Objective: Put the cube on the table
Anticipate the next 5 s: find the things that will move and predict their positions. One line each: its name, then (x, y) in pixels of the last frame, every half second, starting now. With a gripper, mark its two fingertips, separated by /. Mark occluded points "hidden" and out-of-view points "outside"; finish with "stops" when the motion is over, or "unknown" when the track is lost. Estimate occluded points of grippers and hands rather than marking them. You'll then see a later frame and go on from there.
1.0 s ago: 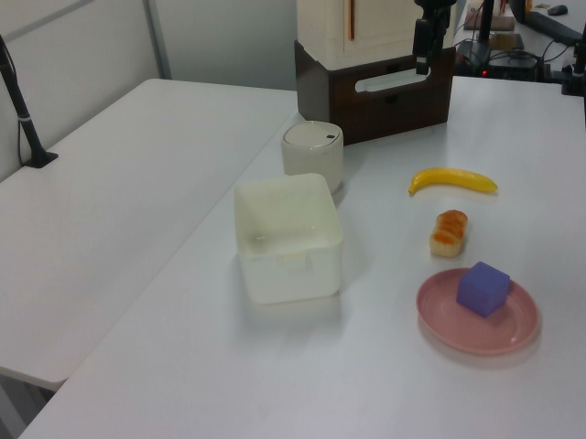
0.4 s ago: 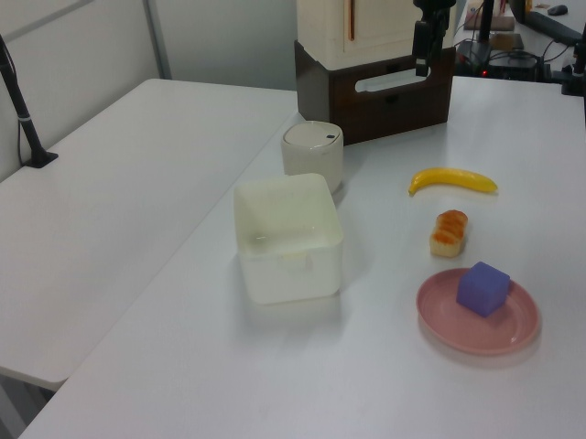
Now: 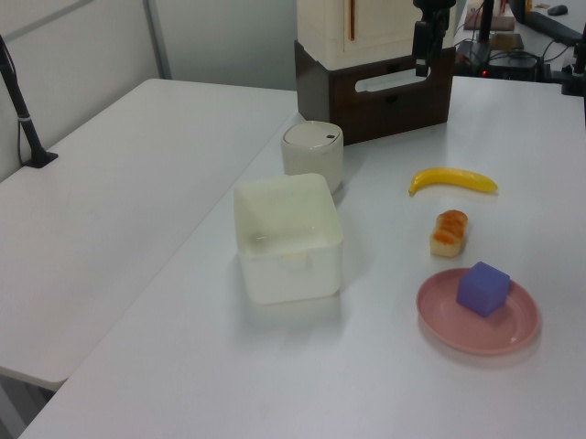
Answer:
purple cube: (483, 289) (483, 289) (483, 289) (483, 289) (483, 289) (483, 289) (482, 291) (472, 266) (442, 206) (430, 170) (415, 184)
gripper: (435, 58)/(421, 76) (433, 63)/(420, 81) (425, 79)/(415, 98) (437, 131)/(428, 151) (470, 196)/(455, 220) (485, 248)/(465, 278) (492, 271)/(473, 302) (495, 269)/(484, 289) (450, 197)/(440, 213) (434, 158)/(426, 171) (434, 137)/(421, 158)

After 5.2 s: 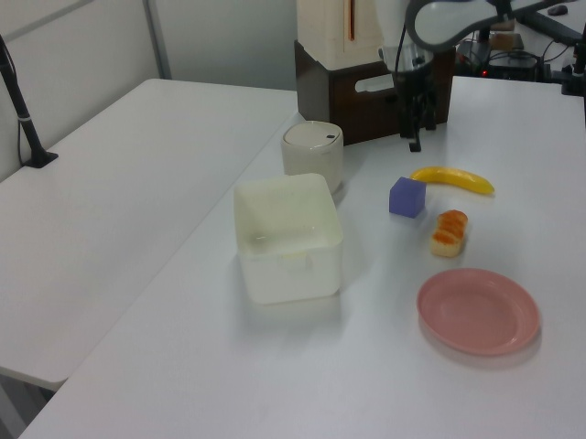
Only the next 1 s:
gripper: (430, 129)/(416, 149) (421, 88)/(405, 107) (431, 60)/(413, 78)

